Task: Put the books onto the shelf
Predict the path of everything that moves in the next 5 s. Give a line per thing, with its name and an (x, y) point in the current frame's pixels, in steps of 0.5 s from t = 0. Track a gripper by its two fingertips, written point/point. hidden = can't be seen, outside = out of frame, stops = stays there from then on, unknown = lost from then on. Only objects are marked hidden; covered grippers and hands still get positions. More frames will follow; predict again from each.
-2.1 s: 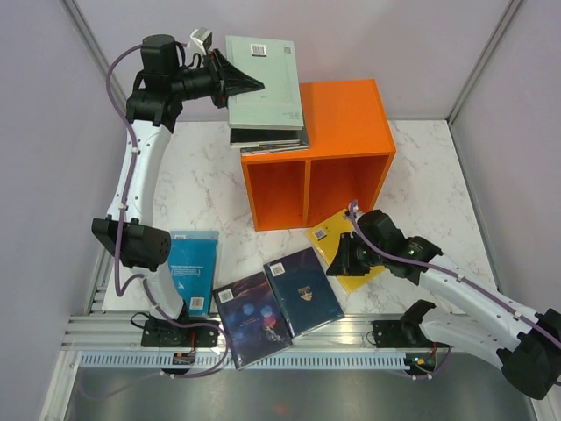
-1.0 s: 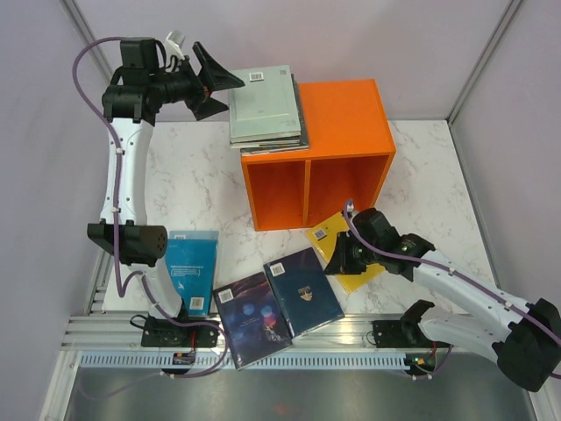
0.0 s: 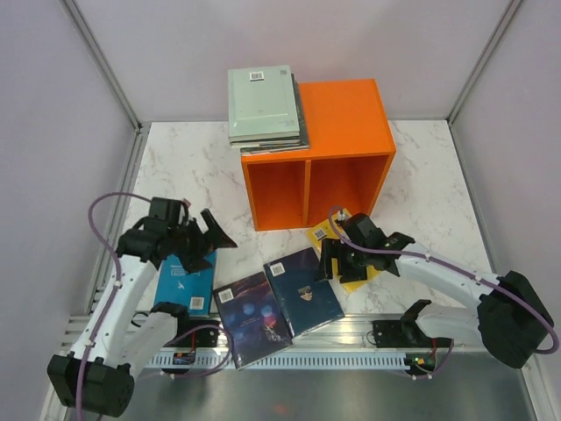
navy book with gold crest: (303, 291) (304, 291) (307, 292) (326, 286) (354, 242) (362, 210) (356, 193) (348, 186) stops
robot's left gripper: (213, 263)/(235, 245) (251, 281)/(275, 268) (277, 276)/(300, 263) (269, 281)/(294, 269) (242, 283)/(267, 272) (232, 286)/(258, 275) (225, 287)/(250, 277) (218, 289)/(243, 280) (211, 290)/(236, 280) (209, 292)/(234, 282) (218, 292)/(242, 282)
robot's right gripper: (316, 280)/(339, 281) (308, 285)/(328, 289) (308, 291)/(317, 296) (322, 289)/(325, 290) (366, 237)/(371, 239) (363, 202)/(368, 204) (354, 192)/(359, 195) (344, 183)/(348, 186) (341, 179)/(350, 188) (355, 181)/(368, 196) (383, 202)/(401, 220)

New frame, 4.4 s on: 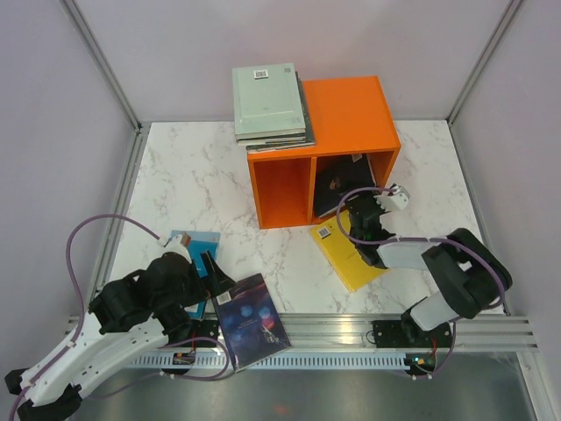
yellow book: (352, 249) (352, 249) (352, 249) (349, 250) (333, 261) (314, 272) (299, 274) (291, 272) (294, 278) (295, 284) (295, 283)
robot's left gripper: (209, 292)/(234, 282) (214, 291)/(238, 281) (255, 291)/(279, 281) (291, 292)/(315, 284) (301, 289)/(324, 278) (305, 289)/(323, 276) (299, 284)/(301, 282) (287, 286)/(289, 285) (290, 294)/(291, 293) (291, 300)/(292, 300) (291, 298)/(291, 298)
robot's right gripper: (353, 180)/(366, 195) (381, 197)/(398, 214) (368, 243)/(393, 256) (364, 234)/(385, 246) (346, 255)/(360, 264) (324, 268)/(337, 276) (323, 277)/(336, 285) (314, 266)/(330, 274) (300, 255)/(308, 262) (302, 263)/(303, 266) (305, 265)/(305, 265)

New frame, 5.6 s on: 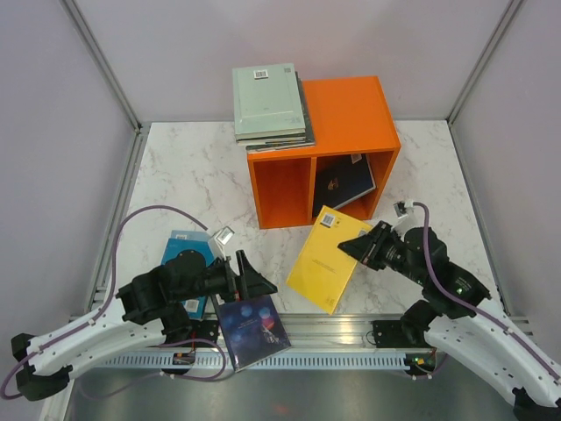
yellow book: (329, 259) (361, 226) (355, 206) (349, 186) (345, 183) stops
dark purple galaxy book: (250, 322) (250, 322) (250, 322) (250, 322) (250, 322) (250, 322) (250, 322) (254, 319) (259, 317) (261, 318) (264, 320)
robot's left gripper: (261, 290)/(277, 287) (254, 293)/(272, 289) (247, 297)/(264, 293) (242, 299)/(258, 295) (238, 303)/(255, 298) (237, 301)/(255, 297) (236, 299)/(254, 294) (226, 314)/(250, 305) (234, 322)/(256, 313) (244, 325)/(266, 315) (246, 322)/(268, 313)
robot's right gripper: (340, 245)/(341, 246) (371, 216)/(374, 217) (368, 185)/(370, 186) (361, 173)/(363, 175) (355, 168)/(357, 169) (354, 160)/(367, 172) (362, 168)/(380, 188) (324, 232)/(344, 243) (259, 289)/(278, 292) (254, 295)/(267, 299) (265, 313)/(270, 314)

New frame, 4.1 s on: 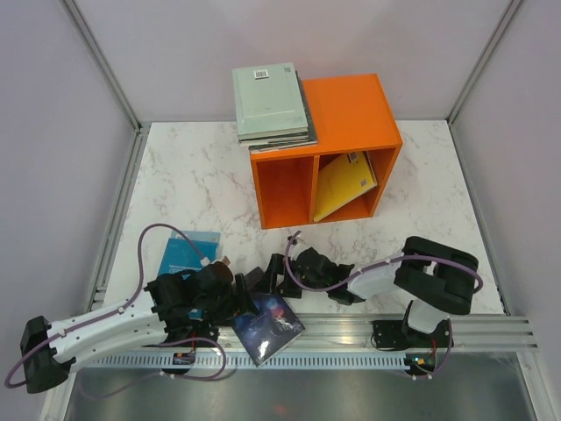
dark purple galaxy book: (259, 317) (261, 318) (264, 320) (267, 322) (307, 283) (347, 244) (364, 217) (361, 201) (359, 185) (353, 182) (350, 178)
robot's left gripper: (236, 323)/(258, 314) (245, 324)/(267, 314) (246, 322)/(268, 313) (248, 311)/(270, 306) (239, 301)/(263, 297) (239, 286)/(264, 282) (233, 289)/(256, 285) (222, 294)/(246, 289) (219, 298)/(243, 293) (213, 300)/(239, 295) (214, 299)/(240, 294)
robot's right gripper: (253, 290)/(272, 293) (257, 298)/(269, 302) (265, 314)/(269, 315) (268, 326)/(272, 328) (282, 321)/(284, 322) (340, 242)/(344, 243) (360, 215)/(365, 216) (366, 194)/(371, 195) (353, 184)/(357, 186) (348, 177)/(351, 180) (343, 172)/(346, 175)

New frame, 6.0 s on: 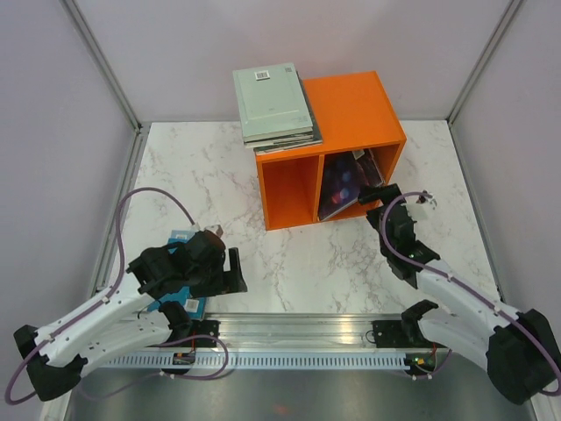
teal book: (183, 278) (183, 278) (183, 278) (184, 279) (200, 282) (218, 285) (223, 286) (228, 288) stops
thin light blue book: (188, 268) (188, 268) (188, 268) (189, 268) (205, 270) (226, 273) (232, 275) (238, 277) (239, 278) (244, 278) (248, 277)
robot's left gripper: (217, 292)/(245, 288) (195, 254)/(221, 241) (158, 244)/(180, 223) (155, 272)/(169, 247) (176, 266)/(185, 241) (198, 266)/(207, 241) (205, 268)/(218, 246) (215, 272)/(230, 251) (215, 271)/(230, 250) (216, 270)/(233, 251) (217, 262)/(236, 245)
robot's right gripper: (364, 187)/(377, 207) (332, 239)/(350, 252) (257, 259)/(279, 264) (254, 265)/(276, 270) (265, 261)/(285, 267) (235, 276)/(253, 282) (240, 274)/(255, 281) (250, 285)/(264, 288) (248, 284)/(264, 286) (240, 269)/(256, 271) (234, 264)/(240, 266)

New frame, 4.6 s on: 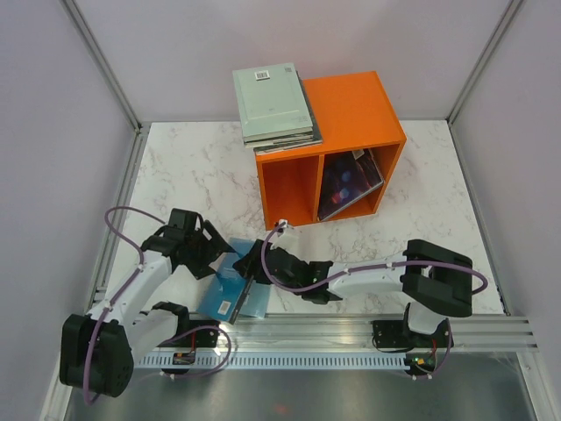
teal book: (227, 286) (231, 286) (275, 253) (294, 219) (291, 203) (288, 195) (285, 193) (285, 190) (284, 188) stops
robot's left gripper: (216, 270)/(234, 251) (217, 261)/(236, 245) (209, 252)/(233, 240) (206, 255)/(230, 244) (206, 255)/(230, 244) (204, 253)/(228, 242) (202, 252)/(227, 241) stops
robot's right gripper: (235, 264)/(250, 267) (235, 264)/(240, 266) (277, 237)/(284, 238) (297, 205)/(305, 206) (298, 177)/(305, 179) (293, 178)/(299, 182) (287, 179)/(294, 182) (278, 215)/(290, 220) (277, 209)/(284, 212) (274, 199)/(282, 203) (269, 217)/(295, 226)

